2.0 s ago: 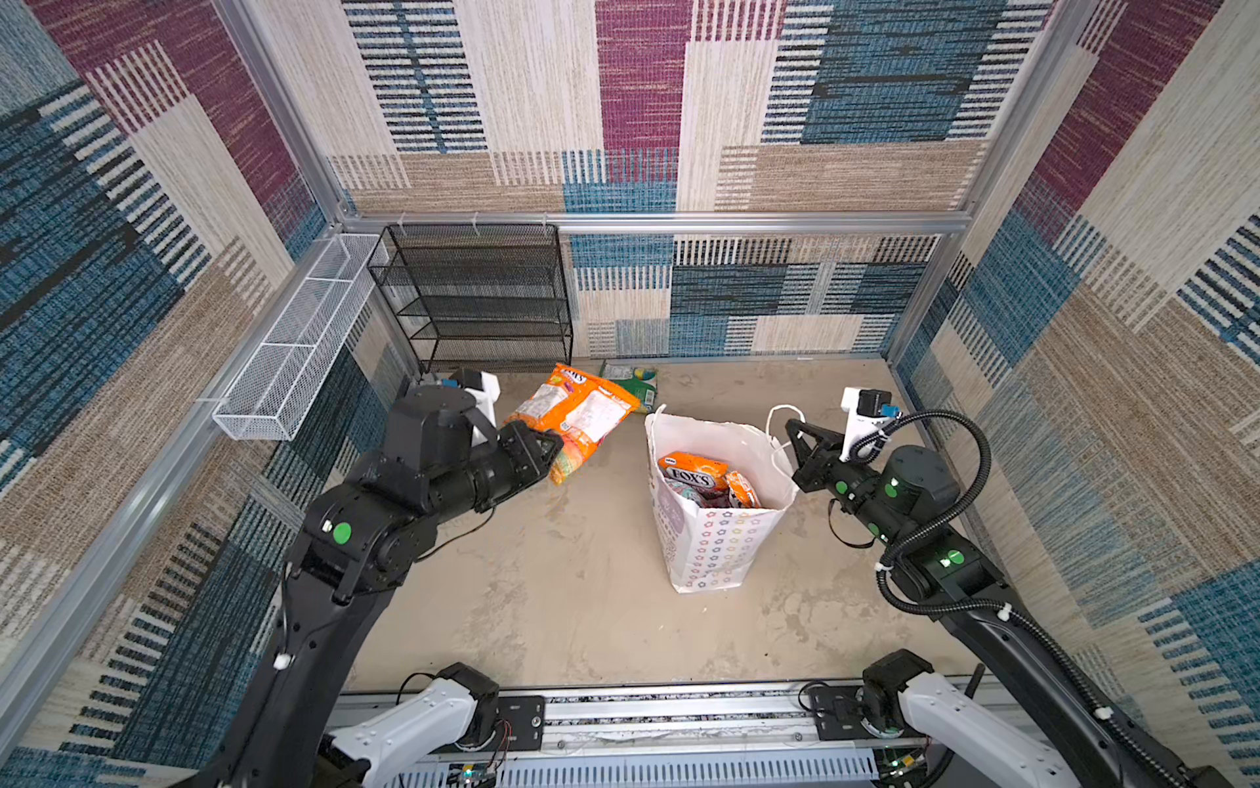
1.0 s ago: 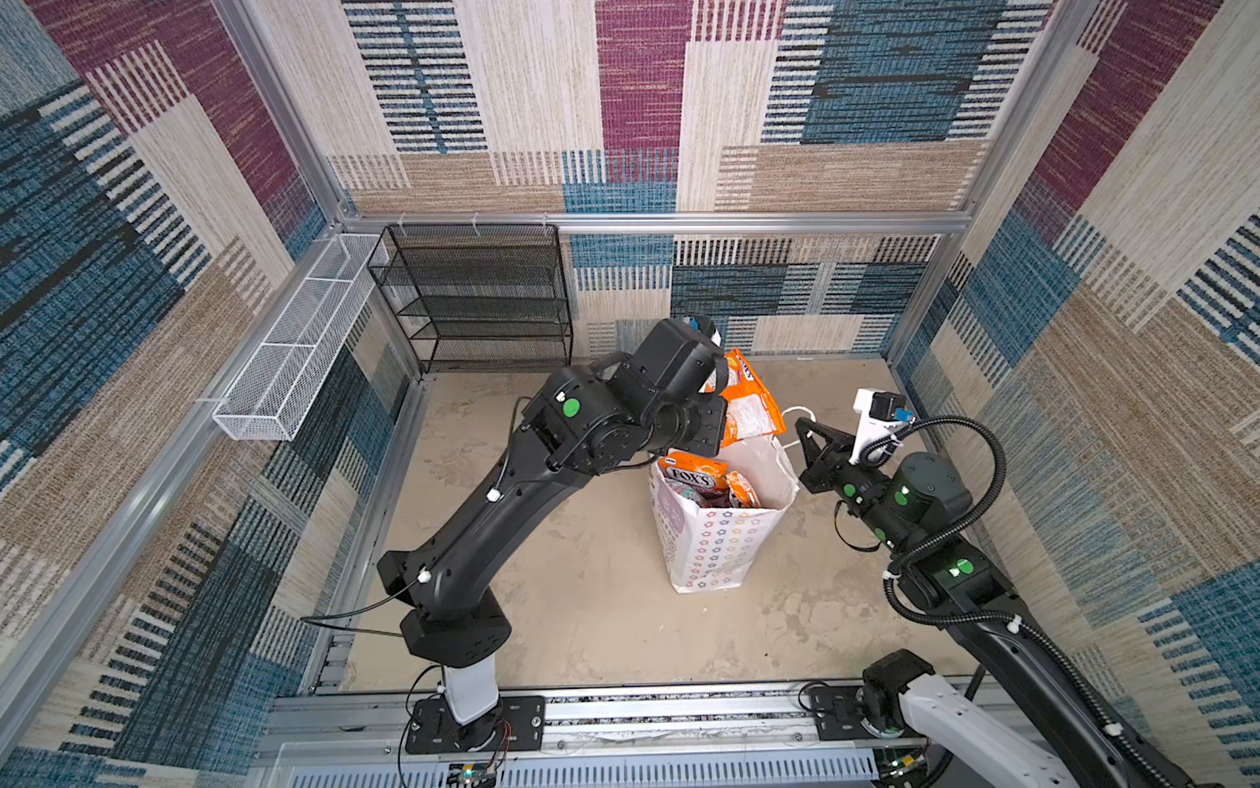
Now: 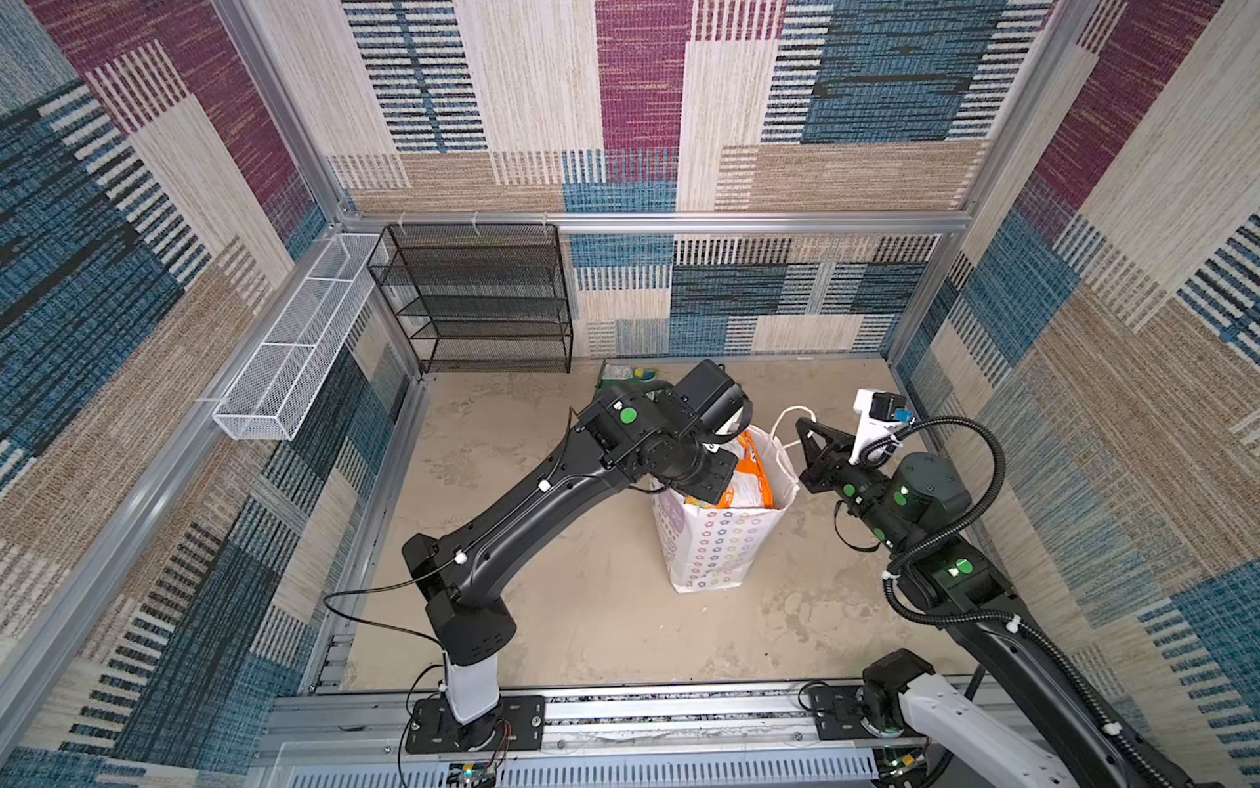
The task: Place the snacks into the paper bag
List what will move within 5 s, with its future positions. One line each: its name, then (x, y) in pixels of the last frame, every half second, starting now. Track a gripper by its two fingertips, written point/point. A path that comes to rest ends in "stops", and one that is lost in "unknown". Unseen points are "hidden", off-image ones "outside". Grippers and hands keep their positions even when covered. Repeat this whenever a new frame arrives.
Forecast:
robot's left gripper: (710, 478)/(718, 482) (723, 465)/(731, 469) (698, 487)/(707, 491) (685, 445)/(723, 458) (699, 477)/(732, 490) (701, 453)/(749, 471) (670, 411)/(733, 430) (518, 461)/(579, 454) (549, 478)/(588, 447) (583, 448)/(605, 419) (586, 409)/(615, 390)

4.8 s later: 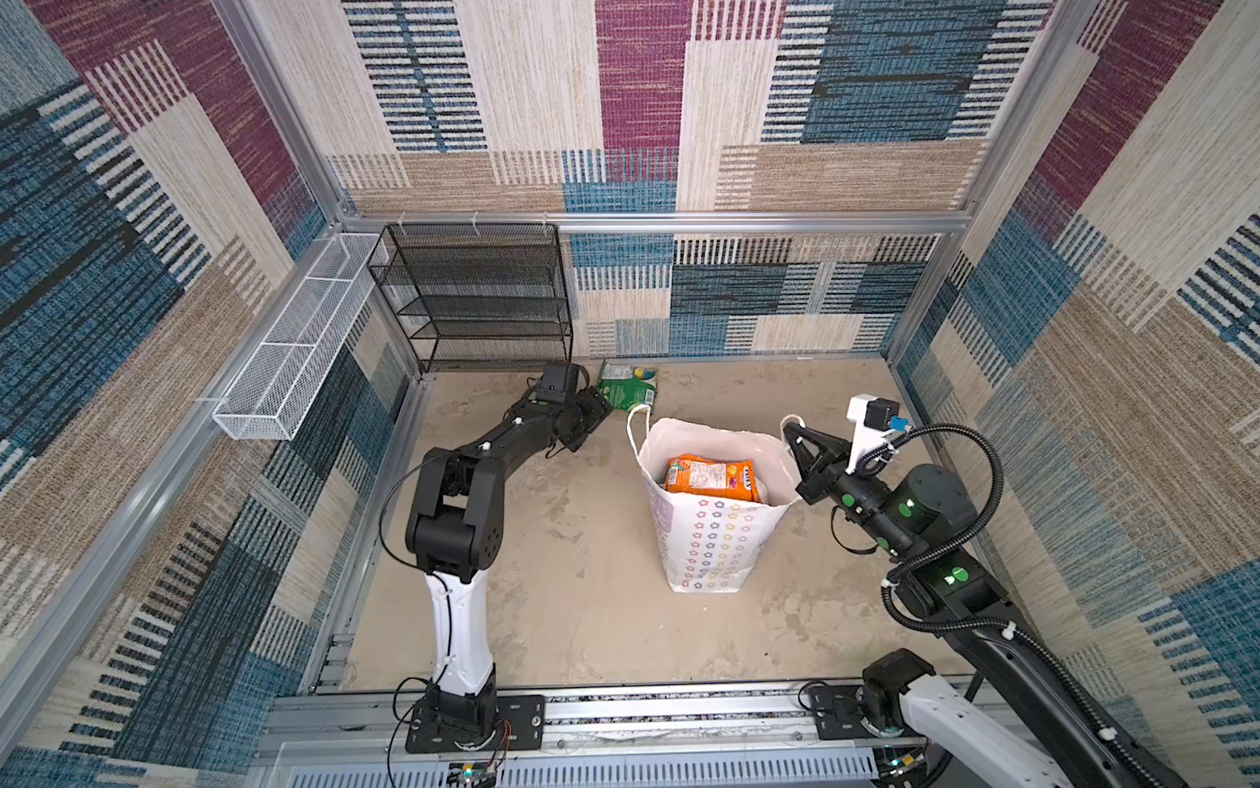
green snack packet: (624, 388) (627, 388) (631, 388) (635, 386) (626, 397) (602, 440) (582, 477) (577, 487) stops
robot's left gripper: (587, 432)/(610, 406) (582, 407)/(613, 392) (595, 408)/(619, 395) (601, 407)/(612, 401) (604, 411)/(605, 411) (586, 455)/(587, 454) (530, 509)/(562, 484) (535, 503)/(572, 481) (544, 507)/(577, 489) (556, 502)/(571, 494) (559, 504)/(566, 500)

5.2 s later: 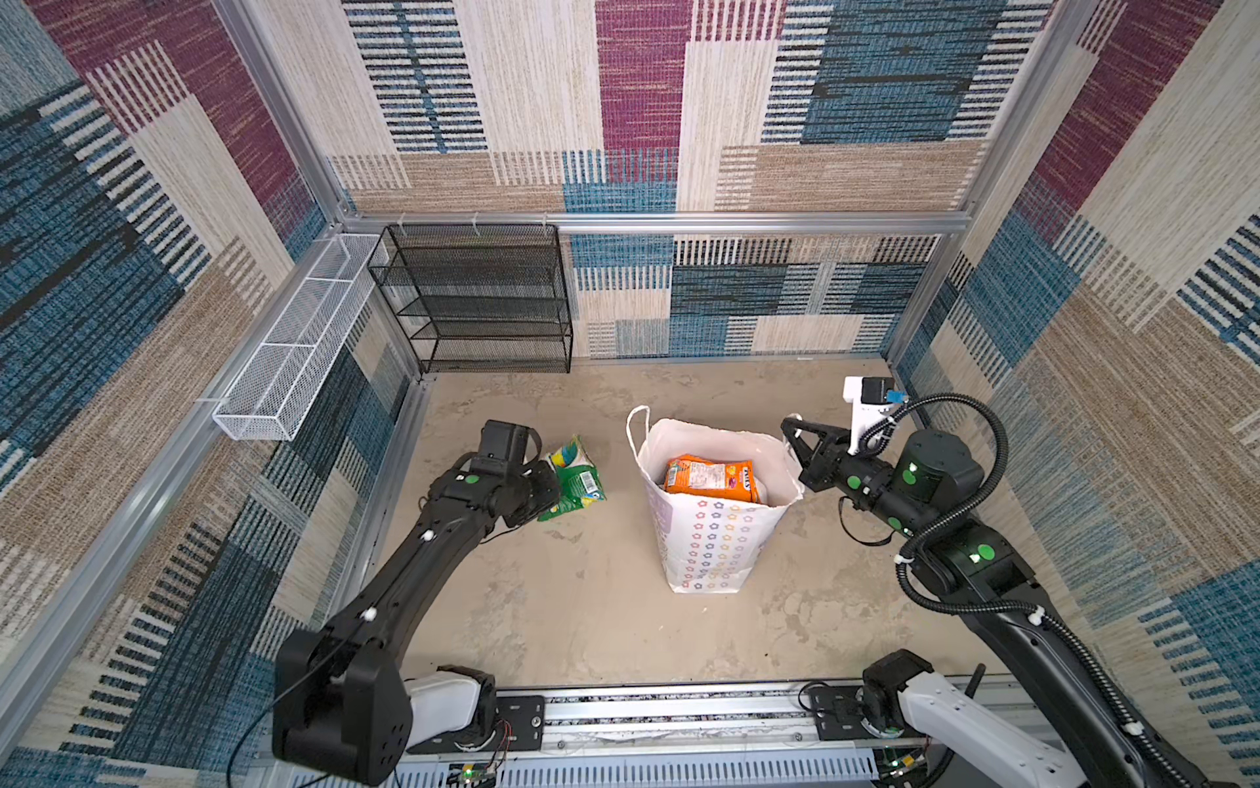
green snack packet: (565, 483) (563, 406) (707, 426) (713, 452) (716, 482) (725, 488) (720, 485) stops
robot's left gripper: (551, 496)/(558, 491) (556, 423)/(563, 420) (679, 428)/(688, 429) (690, 453)/(700, 454) (689, 484)/(698, 485) (701, 491)/(711, 493) (690, 480)/(726, 486) (708, 458)/(737, 463) (716, 478)/(751, 486) (653, 417)/(716, 434) (594, 435)/(645, 435)
robot's right gripper: (783, 422)/(784, 422) (784, 428)/(785, 428) (784, 428)/(785, 428) (788, 434)/(788, 434) (790, 436)/(791, 436) (788, 437)/(789, 437) (789, 437)/(790, 437) (789, 438)/(790, 438) (791, 440)/(792, 439) (793, 438)/(794, 438) (795, 448)/(798, 448)

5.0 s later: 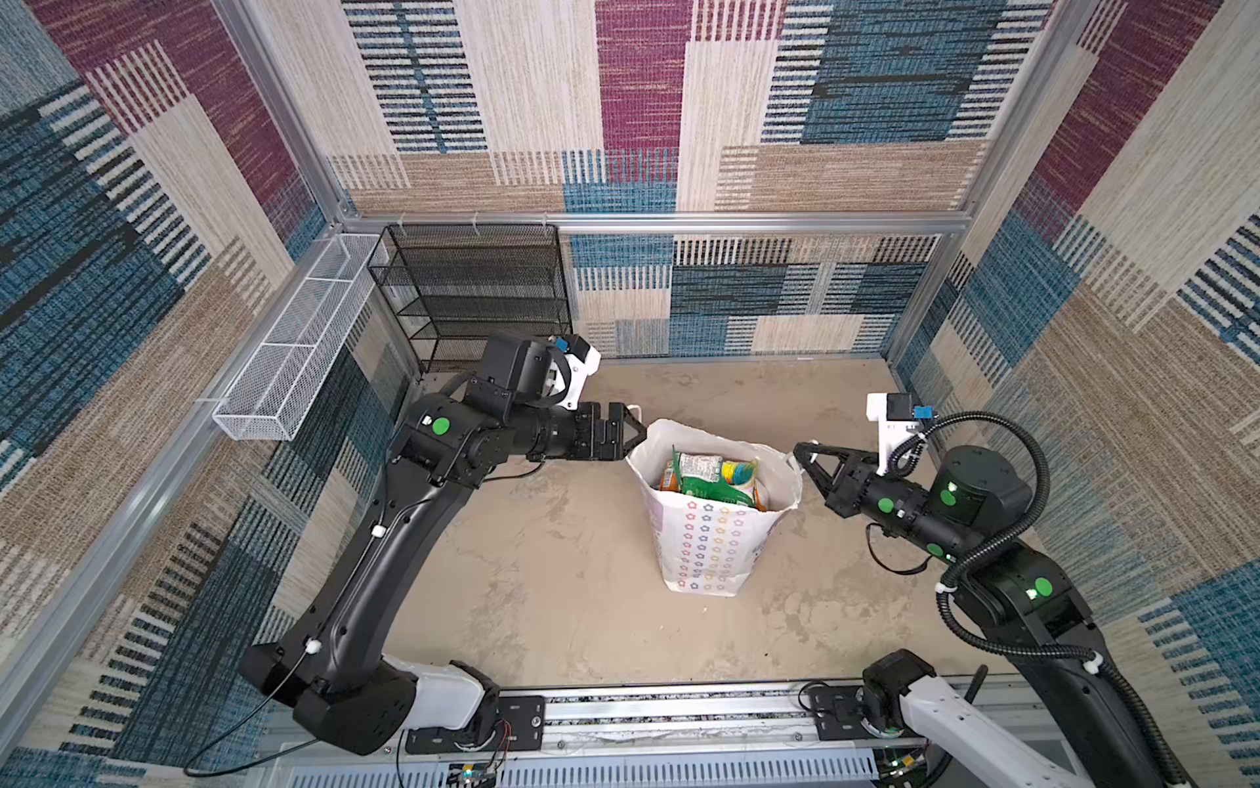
orange snack packet: (713, 491) (707, 487) (701, 483) (675, 471) (680, 457) (691, 461) stops
green snack packet: (715, 481) (709, 478) (703, 475) (669, 461) (670, 450) (681, 457) stops
white patterned paper bag: (711, 506) (705, 502) (699, 497) (673, 492) (678, 475) (687, 485) stops
robot's left gripper: (597, 435)/(646, 434) (622, 422)/(646, 418) (644, 409)/(645, 409) (634, 426)/(635, 425) (631, 388)/(632, 388) (629, 421)/(639, 417) (609, 417)/(648, 399) (580, 415)/(620, 397) (544, 420)/(587, 406) (476, 470)/(530, 453) (470, 509)/(521, 483)
robot's right gripper: (795, 448)/(799, 448) (782, 449)/(790, 449) (774, 434)/(775, 434) (743, 429)/(744, 429) (748, 385)/(749, 385) (746, 420)/(747, 420) (760, 401)/(786, 411) (770, 404)/(802, 422) (824, 363)/(865, 379) (843, 376)/(903, 391) (874, 404)/(926, 427)

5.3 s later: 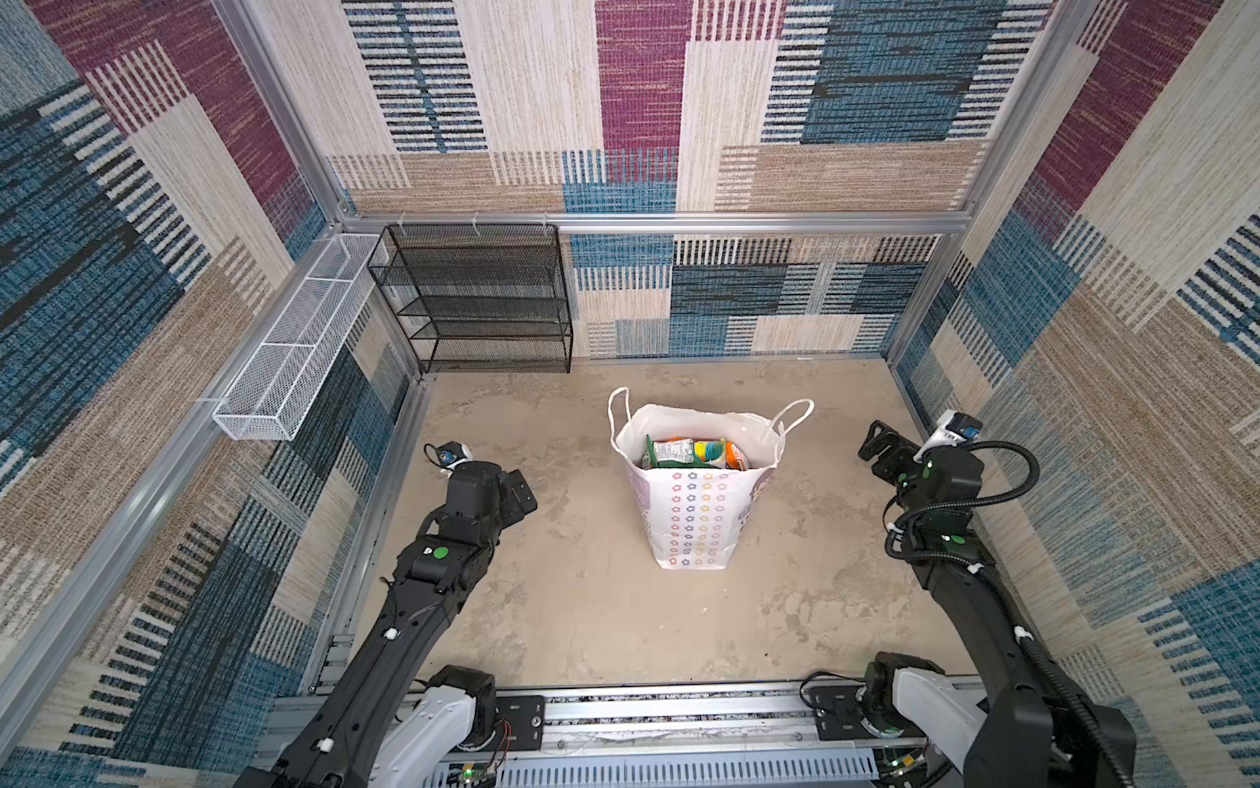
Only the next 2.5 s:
robot's left gripper: (467, 504)/(518, 480) (445, 509)/(497, 489) (447, 493)/(497, 479) (461, 480)/(510, 471) stops
robot's right gripper: (876, 424)/(920, 450) (861, 452)/(904, 476) (849, 467)/(894, 485) (835, 459)/(883, 469) (811, 459)/(861, 459) (804, 462)/(852, 457)

